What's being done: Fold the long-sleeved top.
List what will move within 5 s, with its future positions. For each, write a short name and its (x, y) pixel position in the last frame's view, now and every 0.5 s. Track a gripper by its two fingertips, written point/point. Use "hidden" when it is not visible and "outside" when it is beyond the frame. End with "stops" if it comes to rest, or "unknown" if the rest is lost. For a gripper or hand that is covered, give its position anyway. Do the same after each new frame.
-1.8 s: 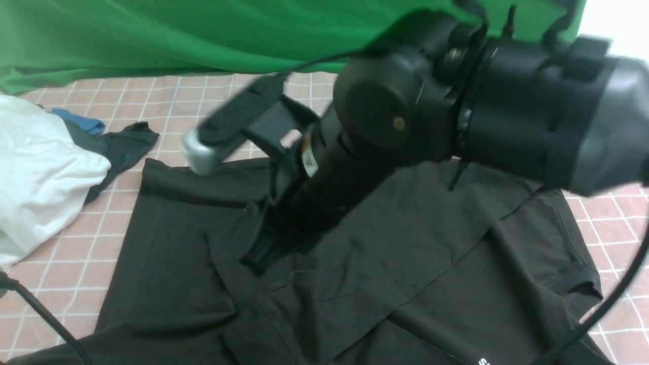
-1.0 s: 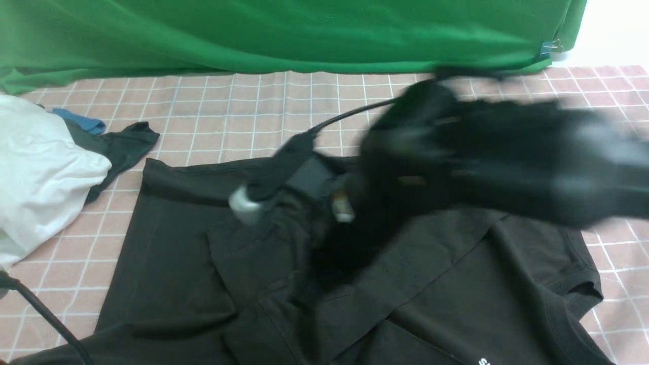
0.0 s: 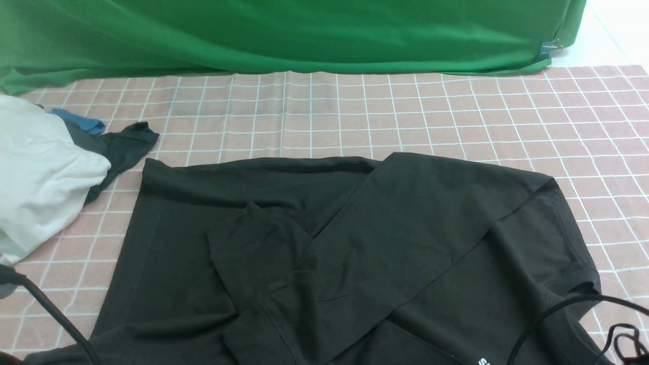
black long-sleeved top: (343, 282) (343, 282) (343, 282) (343, 282) (343, 282) (343, 282) (345, 284) (351, 285) (355, 268) (362, 249) (369, 236)
robot's left gripper: outside outside outside outside outside outside outside (0, 362)/(5, 363) (94, 252)/(97, 254) (96, 197)/(100, 197) (122, 177)/(125, 177)
robot's right gripper: outside outside outside outside outside outside outside outside (574, 290)/(577, 286) (591, 235)/(594, 233) (575, 195)/(577, 193)

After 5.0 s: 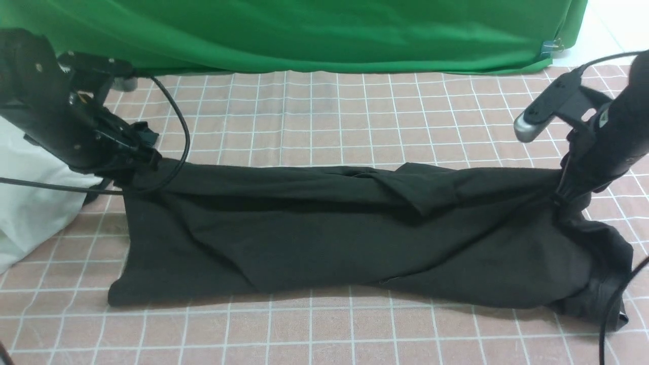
black long-sleeved top: (369, 236) (369, 234) (370, 235) (370, 234) (370, 233) (370, 230) (370, 229) (371, 229) (372, 228) (390, 228) (396, 228)
robot's left gripper: (122, 177)/(125, 177) (130, 173)/(133, 174) (123, 147)/(155, 149) (253, 181)/(254, 182) (281, 226)/(282, 227) (266, 215)/(267, 216) (270, 224)/(271, 224) (272, 225)/(273, 226) (269, 232)/(270, 233) (258, 253)/(259, 253) (243, 277)/(245, 278)
robot's right gripper: (575, 195)/(577, 193) (565, 201)/(572, 196) (509, 165)/(525, 157) (411, 242)/(412, 241) (417, 169)/(419, 168) (485, 154)/(491, 152) (585, 253)/(639, 262) (584, 279)/(630, 296) (592, 290)/(598, 291) (647, 257)/outside (647, 253)/outside

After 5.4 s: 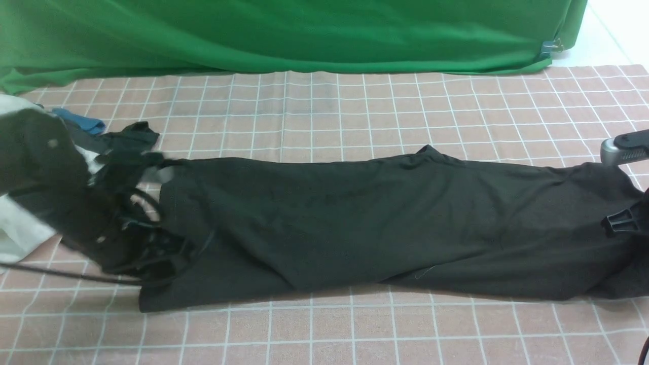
black long-sleeved top: (396, 228) (396, 228) (397, 227) (398, 231) (399, 241) (398, 249) (388, 254) (385, 255) (387, 254) (397, 253) (380, 249)
robot's left gripper: (167, 276)/(172, 277) (127, 302)/(172, 303) (149, 310)/(170, 309) (120, 276)/(123, 276) (94, 289)/(97, 289) (105, 302)/(122, 302) (199, 257)/(213, 260) (276, 247)/(277, 247) (214, 198)/(215, 198) (221, 114)/(222, 114) (160, 193)/(161, 194)
robot's right gripper: (645, 253)/outside (644, 251)/outside (641, 249)/(647, 249) (641, 251)/(647, 250) outside outside outside outside outside outside (586, 148)/(592, 148)

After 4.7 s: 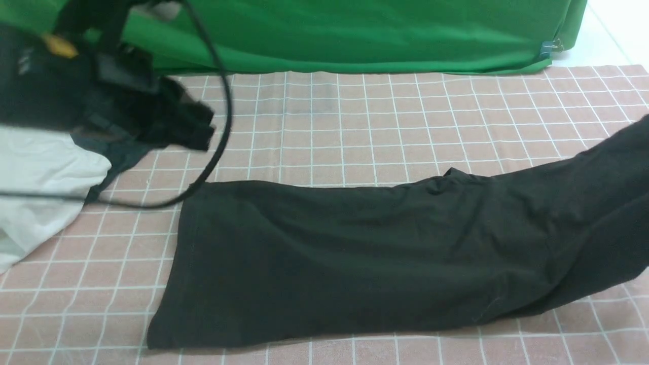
black long-sleeved top: (401, 252) (370, 247) (321, 253) (302, 264) stops
robot's left gripper: (204, 121)/(205, 122) (143, 213)/(144, 214) (113, 218)/(115, 219) (117, 220)/(118, 221) (115, 236)/(117, 237) (74, 206)/(75, 207) (75, 213)/(76, 214) (138, 280)/(144, 283) (165, 291)/(200, 302) (182, 312)/(202, 320) (180, 281)/(184, 283)
robot's right gripper: outside (526, 117)/(532, 117) (339, 125)/(345, 124) (210, 193)/(216, 191) (198, 197)/(204, 196) (185, 201)/(191, 199) (169, 172)/(219, 167) (349, 183)/(354, 180) (366, 233)/(371, 229) (363, 229)/(369, 225) (359, 222)/(366, 217)

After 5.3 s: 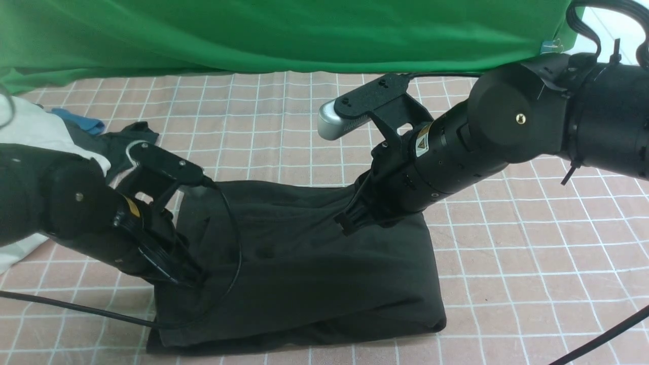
robot's left gripper: (177, 268)/(181, 271) (171, 279)/(196, 295) (189, 288)/(194, 290) (177, 230)/(180, 232) (166, 236)/(177, 244) (175, 183)/(201, 197) (291, 231)/(292, 232) (284, 289)/(285, 290) (270, 242)/(271, 243) (209, 158)/(211, 160) (73, 230)/(75, 232)
robot's right gripper: (357, 219)/(364, 215) (361, 227)/(368, 222) (361, 227)/(368, 222) (381, 229)/(388, 223) (391, 253)/(399, 247) (414, 336)/(422, 329) (412, 292)/(421, 286) (401, 296)/(403, 295) (409, 236)/(410, 235) (426, 214)/(428, 214) (520, 184)/(522, 184)

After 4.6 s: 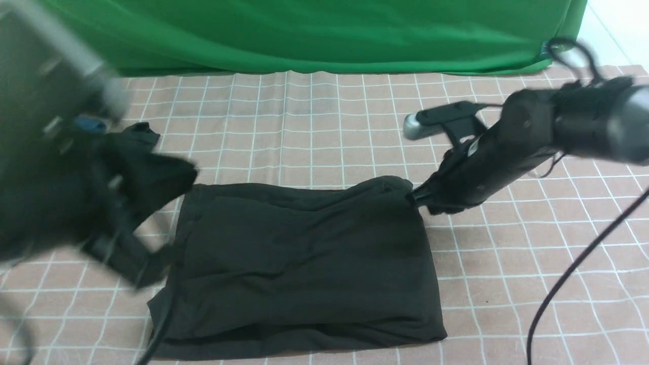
robot's left gripper: (187, 176)/(188, 178) (57, 243)/(59, 245) (86, 275)/(88, 276) (96, 285)/(98, 286) (95, 284)/(97, 286) (92, 283)/(94, 285) (92, 283)/(94, 284) (13, 255)/(16, 256) (46, 311)/(48, 311) stops
robot's right gripper: (432, 213)/(434, 213) (562, 210)/(564, 209) (648, 290)/outside outside outside outside outside outside outside stops

